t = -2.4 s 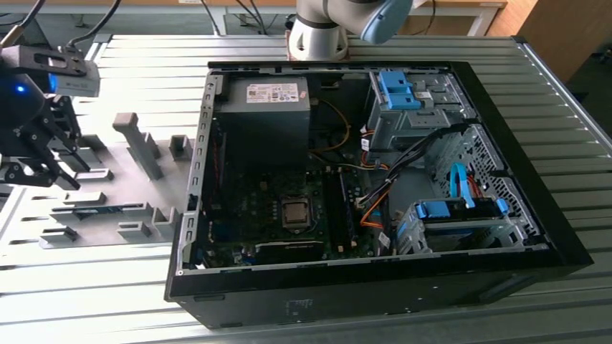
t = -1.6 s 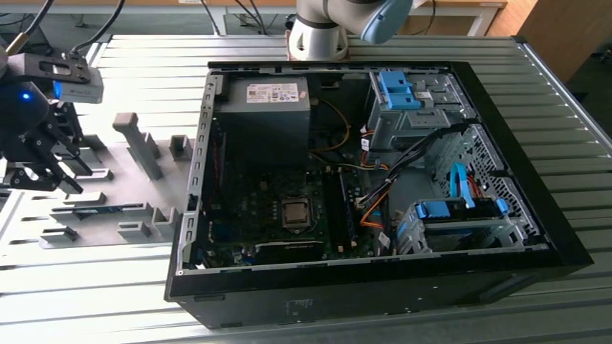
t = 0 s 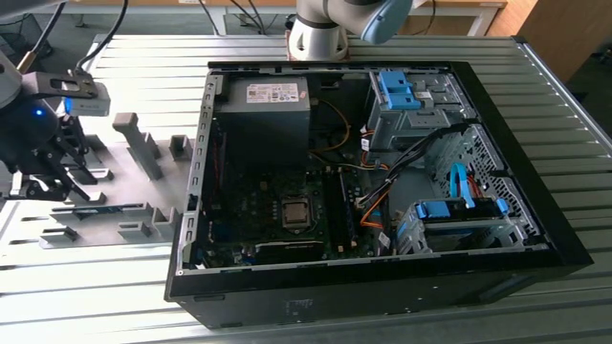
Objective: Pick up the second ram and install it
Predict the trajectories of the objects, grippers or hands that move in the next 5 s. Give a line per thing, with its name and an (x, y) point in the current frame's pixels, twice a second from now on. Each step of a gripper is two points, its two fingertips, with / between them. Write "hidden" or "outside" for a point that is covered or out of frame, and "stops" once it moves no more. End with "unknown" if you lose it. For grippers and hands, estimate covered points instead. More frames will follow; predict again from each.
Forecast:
gripper: (91, 183)/(84, 199) (91, 186)/(84, 201) (93, 189)/(86, 205) (94, 192)/(88, 208) (95, 194)/(89, 210) (97, 196)/(90, 211) (97, 198)/(91, 213) (98, 199)/(91, 215) stops

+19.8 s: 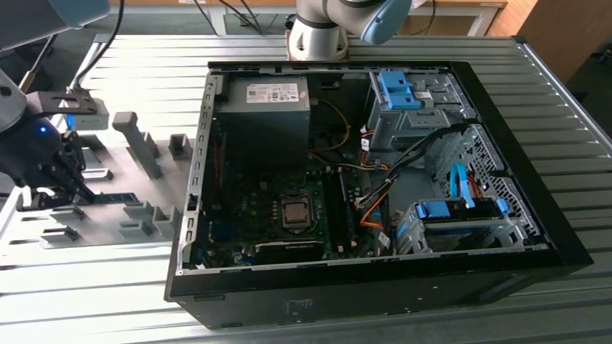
green RAM stick: (92, 200) (91, 199) (91, 198) (90, 198) (90, 197) (89, 196) (88, 195) (87, 194) (85, 192) stops
gripper: (88, 199)/(87, 201) (87, 198)/(86, 201) (87, 198)/(86, 200) (86, 197)/(85, 199) (86, 196)/(85, 199) (85, 196)/(84, 198) (84, 194)/(83, 197) (83, 193)/(82, 196) (82, 192)/(81, 194) (80, 190)/(79, 193) (78, 188)/(77, 190)

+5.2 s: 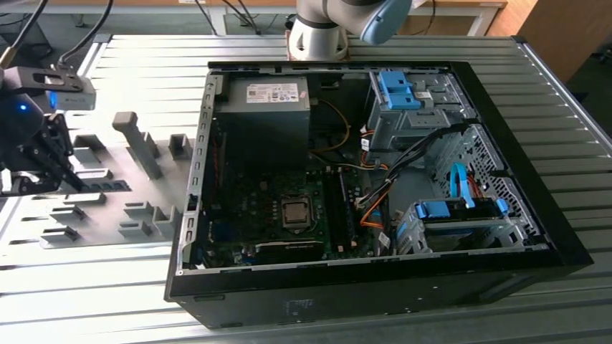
green RAM stick: (81, 188) (79, 185) (77, 183) (75, 180) (73, 177) (70, 174) (67, 171) (64, 168) (60, 165) (57, 161) (53, 157)
gripper: (77, 187)/(76, 190) (75, 185)/(74, 187) (73, 182)/(72, 185) (70, 179)/(69, 182) (68, 177)/(66, 179) (65, 174)/(64, 176) (62, 171)/(61, 174) (60, 168)/(59, 171) (57, 165)/(56, 168) (54, 162)/(52, 164) (50, 158)/(49, 161)

